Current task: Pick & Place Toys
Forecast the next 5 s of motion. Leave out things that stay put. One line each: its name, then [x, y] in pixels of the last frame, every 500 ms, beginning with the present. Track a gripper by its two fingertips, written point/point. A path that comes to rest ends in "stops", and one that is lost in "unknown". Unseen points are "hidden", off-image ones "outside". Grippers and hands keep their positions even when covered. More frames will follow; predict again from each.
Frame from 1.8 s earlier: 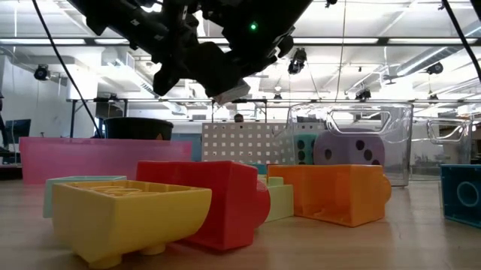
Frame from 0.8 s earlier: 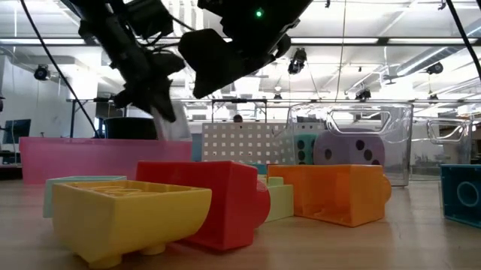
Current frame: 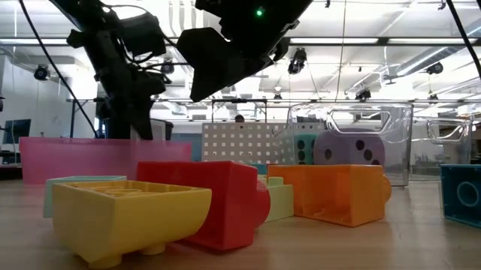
small white box: [147, 139] [125, 139] [122, 140] [114, 146] [118, 146] hidden hidden hidden hidden hidden hidden
robot's left gripper: [144, 144]/[151, 142] [99, 152]/[108, 152] [94, 147]/[103, 148] [104, 113]/[113, 112] [126, 116]/[135, 115] [102, 137]/[110, 137] [102, 133]/[111, 134] [137, 118]/[143, 116] [178, 74]/[177, 68] [188, 126]/[184, 125] [224, 135]/[217, 134]
robot's right gripper: [195, 97]/[227, 84] [195, 98]/[226, 85] [193, 107]/[222, 95] [193, 107]/[222, 96] [193, 107]/[222, 95] [193, 107]/[222, 95] [194, 109]/[221, 97] [242, 47]/[257, 60] [338, 23]/[318, 57] [384, 4]/[347, 53] outside/[346, 46]

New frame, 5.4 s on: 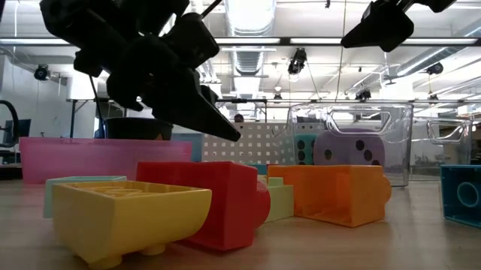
green toy block: hidden hidden hidden hidden hidden hidden hidden hidden hidden [239, 92] [250, 76]
robot's left gripper: [239, 138]/[234, 136] [240, 134]/[235, 132] [241, 136]/[231, 132] [243, 153]/[223, 156] [232, 169]/[213, 172] [221, 179]/[202, 186] [231, 168]/[219, 171] [226, 183]/[217, 187] [226, 182]/[217, 186] [233, 124]/[230, 128] [249, 80]/[254, 77]

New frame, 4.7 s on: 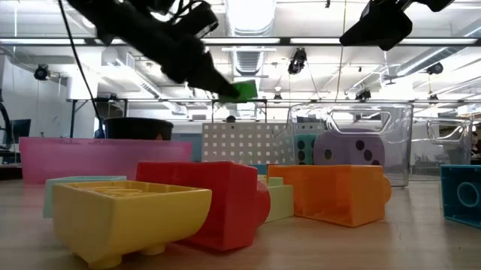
green toy block: [239, 92] [251, 92] [253, 116] hidden hidden hidden hidden hidden hidden hidden hidden
robot's left gripper: [237, 95]/[238, 96] [254, 96]/[260, 93] [253, 125]/[257, 124] [246, 138]/[252, 138] [248, 110]/[256, 106] [245, 106]/[257, 99] [241, 151]/[263, 144] [237, 164]/[260, 158] [233, 167]/[257, 161] [230, 169]/[254, 165] [228, 171]/[251, 168]
robot's right gripper: outside/[343, 42] outside/[343, 43] [390, 11]/[344, 46] [384, 15]/[341, 48] [384, 18]/[340, 48] [383, 18]/[339, 48] [383, 18]/[340, 48] [382, 20]/[338, 47] [379, 22]/[336, 48] stops

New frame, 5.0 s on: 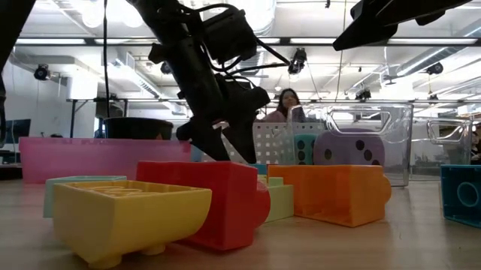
long orange toy block: hidden hidden hidden hidden hidden hidden [226, 146] [246, 111] [244, 109] [232, 125] hidden
robot's left gripper: [228, 171]/[251, 168] [213, 168]/[232, 166] [211, 168]/[229, 167] [213, 169]/[225, 168] [205, 174]/[215, 171] [190, 174]/[197, 177] [205, 162]/[213, 161] [257, 100]/[266, 96] [232, 115]/[239, 114] [230, 127]/[237, 127] [224, 137]/[232, 137]
robot's right gripper: [378, 22]/[336, 48] [379, 22]/[336, 48] [379, 22]/[336, 48] [378, 22]/[336, 48] [378, 22]/[336, 48] [379, 22]/[336, 48] [381, 20]/[337, 47] [383, 19]/[338, 47] [385, 21]/[337, 45] [366, 27]/[325, 43] [364, 29]/[323, 44]

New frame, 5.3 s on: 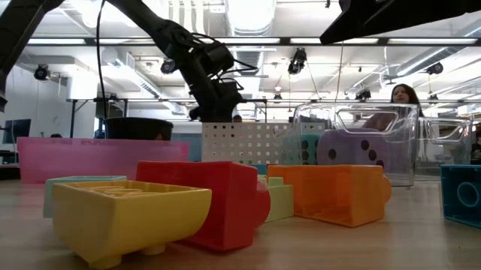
chunky orange toy block: [328, 194] [328, 194] [328, 194] [328, 194] [328, 194] [328, 194] [328, 194] [328, 194] [330, 194] [337, 191] [310, 152]
robot's left gripper: [225, 137]/[232, 136] [228, 129]/[240, 128] [234, 106]/[245, 103] [244, 73]/[250, 64] [234, 78]/[216, 63] [240, 59]/[225, 33] [296, 62]/[281, 30] [351, 149]/[348, 146] [326, 174]/[318, 181] [320, 180]/[316, 181] [318, 152]/[317, 150]
robot's right gripper: [364, 31]/[323, 42] [364, 31]/[323, 42] [364, 30]/[322, 42] [342, 27]/[315, 43] [323, 16]/[293, 48] [336, 6]/[298, 60] outside/[368, 47] outside/[409, 69] outside/[404, 50] outside/[403, 53] outside/[404, 53]

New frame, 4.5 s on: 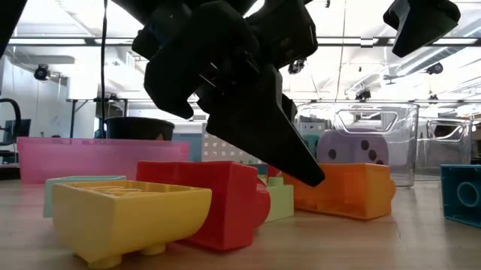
chunky orange toy block: [337, 191] [310, 152] [264, 101] [259, 95] hidden hidden hidden hidden hidden hidden hidden
robot's left gripper: [320, 180]/[316, 181] [318, 152]/[317, 150] [252, 93]/[253, 93] [252, 91]/[257, 89] [257, 119]/[262, 117] [246, 134]/[251, 133] [244, 137]/[250, 135] [245, 135]/[252, 133] [251, 87]/[258, 83] [260, 71]/[265, 63] [258, 83]/[264, 78]
robot's right gripper: outside/[403, 53] outside/[404, 53] outside/[405, 54] outside/[405, 55] outside/[415, 53] outside/[416, 55] outside/[417, 56] outside/[404, 57] [424, 42]/[365, 81] [424, 50]/[366, 86] [423, 58]/[367, 93]

